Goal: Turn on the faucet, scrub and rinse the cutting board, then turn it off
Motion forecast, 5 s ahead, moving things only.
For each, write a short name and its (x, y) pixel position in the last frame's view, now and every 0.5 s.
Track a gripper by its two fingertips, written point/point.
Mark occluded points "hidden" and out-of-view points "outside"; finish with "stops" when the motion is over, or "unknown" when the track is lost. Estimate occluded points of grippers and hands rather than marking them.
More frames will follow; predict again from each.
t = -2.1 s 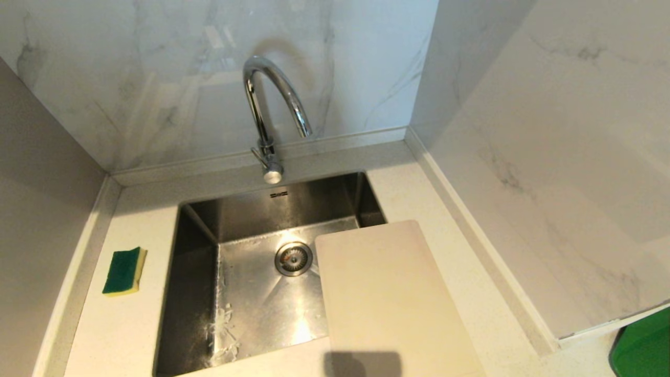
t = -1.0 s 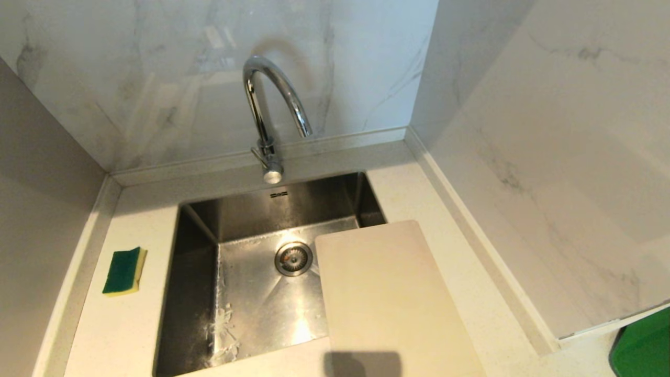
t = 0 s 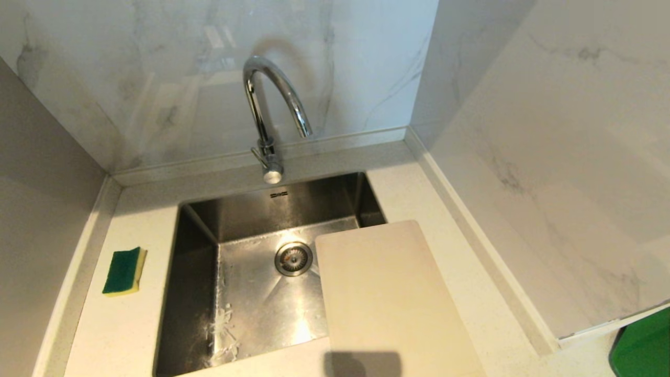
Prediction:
robot's left gripper: outside outside outside (85, 217)/(86, 217) (176, 170)/(176, 170) (221, 158)/(221, 158) (237, 158)/(238, 158) (243, 155)/(244, 154) (244, 149)/(244, 149) (245, 147)/(246, 147) (250, 151)/(251, 151)

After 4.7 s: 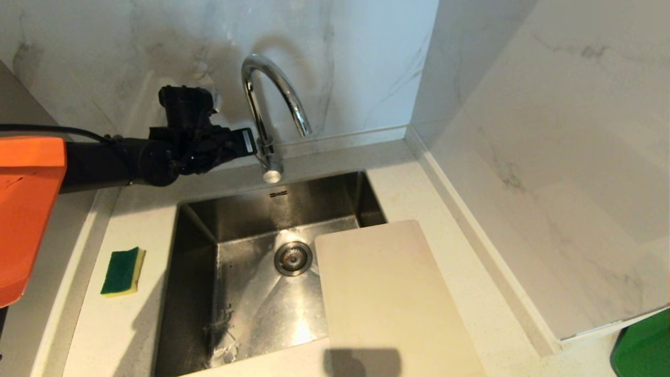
robot's left gripper: (247, 147)/(248, 147) (251, 154)/(252, 153) (257, 164)/(258, 164) (260, 176)/(260, 175) (246, 172)/(246, 172) (248, 147)/(249, 147) (252, 145)/(252, 145) (255, 158)/(256, 158) (252, 164)/(253, 164) (251, 153)/(252, 153) (255, 148)/(256, 147)

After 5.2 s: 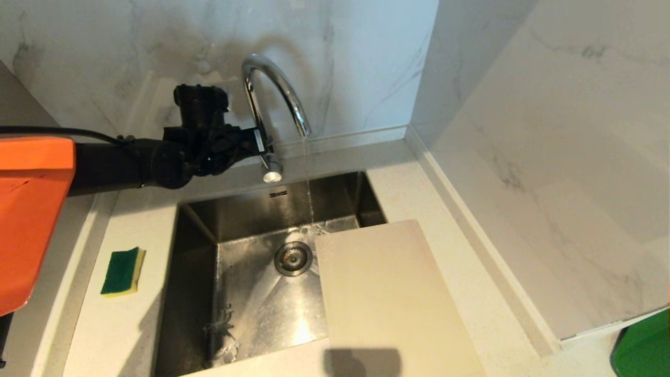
robot's left gripper: (255, 145)/(255, 145) (255, 151)/(256, 150) (259, 164)/(259, 164) (250, 161)/(250, 161) (167, 177)/(168, 177) (108, 259)/(109, 259) (87, 286)/(88, 286) (81, 267)/(82, 267) (77, 291)/(97, 292) (86, 296)/(127, 295) (99, 286)/(145, 284)

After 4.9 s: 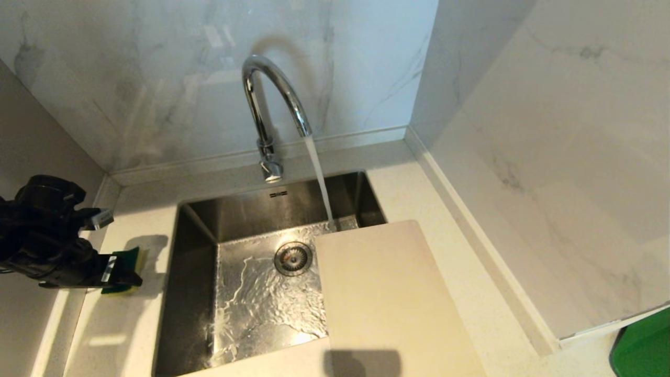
green and yellow sponge: (125, 271) (125, 271) (125, 271) (125, 271) (125, 271) (126, 270) (127, 265) (126, 251) (120, 235) (68, 278) (8, 331)
robot's left gripper: (96, 288)/(141, 286) (97, 289)/(146, 286) (95, 289)/(145, 285) (100, 291)/(148, 287) (105, 287)/(152, 283) (119, 284)/(147, 282) (128, 276)/(129, 276) (132, 264)/(133, 264) (130, 245)/(132, 245) (65, 255)/(67, 255) (6, 345)/(8, 346)

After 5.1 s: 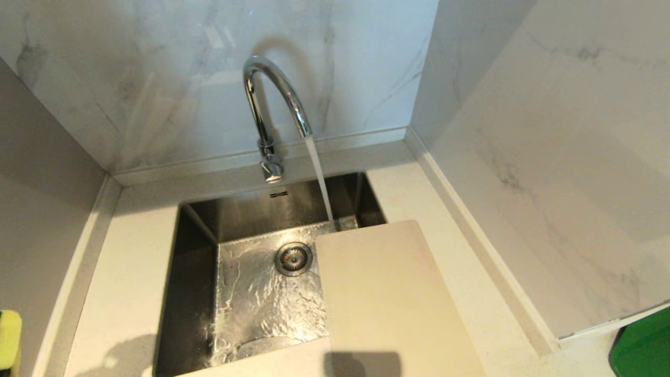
chrome faucet handle: (271, 170) (271, 170) (271, 170) (271, 170) (271, 170) (271, 170) (271, 170) (277, 151) (280, 140) (282, 135) (283, 129)
green and yellow sponge: (2, 350) (14, 376) (4, 376) hidden hidden hidden hidden hidden hidden hidden hidden
beige cutting board: (395, 319) (395, 319) (395, 319) (395, 319) (395, 319) (395, 319) (395, 319) (392, 288) (390, 269) (389, 259) (388, 248)
robot's left gripper: (9, 371)/(10, 372) outside outside outside outside outside stops

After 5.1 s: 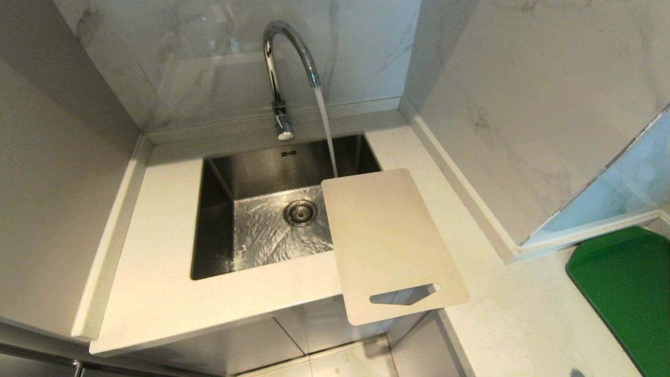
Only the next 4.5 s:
robot's right gripper: outside (555, 314)/(557, 316) (473, 305)/(474, 307) (426, 280)/(445, 313) (416, 287)/(443, 332) (415, 295)/(445, 345) (412, 297)/(443, 348) (406, 288)/(435, 337) (407, 290)/(437, 339) (409, 298)/(440, 348)

